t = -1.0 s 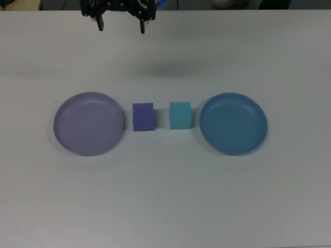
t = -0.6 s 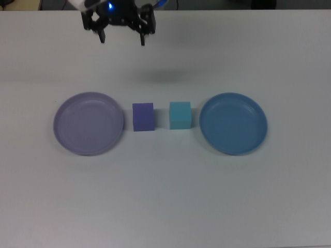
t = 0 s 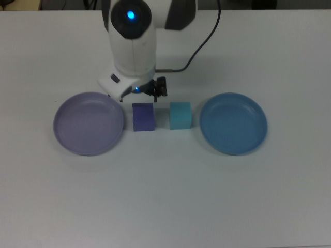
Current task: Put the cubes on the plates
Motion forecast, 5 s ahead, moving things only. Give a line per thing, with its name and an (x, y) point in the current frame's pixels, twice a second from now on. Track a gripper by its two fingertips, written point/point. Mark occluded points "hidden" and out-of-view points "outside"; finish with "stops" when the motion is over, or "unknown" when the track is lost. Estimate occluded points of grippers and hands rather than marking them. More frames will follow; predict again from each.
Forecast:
purple cube: (143, 117) (143, 117) (140, 118) (126, 121) (91, 119) (87, 119) stops
light blue cube: (180, 115) (180, 115) (180, 115) (180, 115) (180, 115) (180, 115) (180, 115) (180, 115) (177, 115) (178, 113) (229, 112)
gripper: (123, 98)/(154, 98) (125, 113)/(155, 113) (130, 116)/(150, 116) (123, 118)/(142, 120) (79, 111)/(99, 116) (75, 110)/(105, 118) (143, 108)/(175, 109) (164, 110)/(193, 109) (164, 111)/(186, 110) (167, 107)/(186, 107) (214, 107)/(233, 106)

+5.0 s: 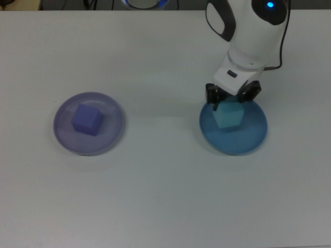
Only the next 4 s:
light blue cube: (229, 112) (229, 121) (230, 126) stops
gripper: (214, 107)/(233, 106) (216, 115)/(238, 113) (199, 87)/(229, 87) (132, 40)/(167, 44) (120, 3)/(157, 6) (107, 26)/(146, 30) stops

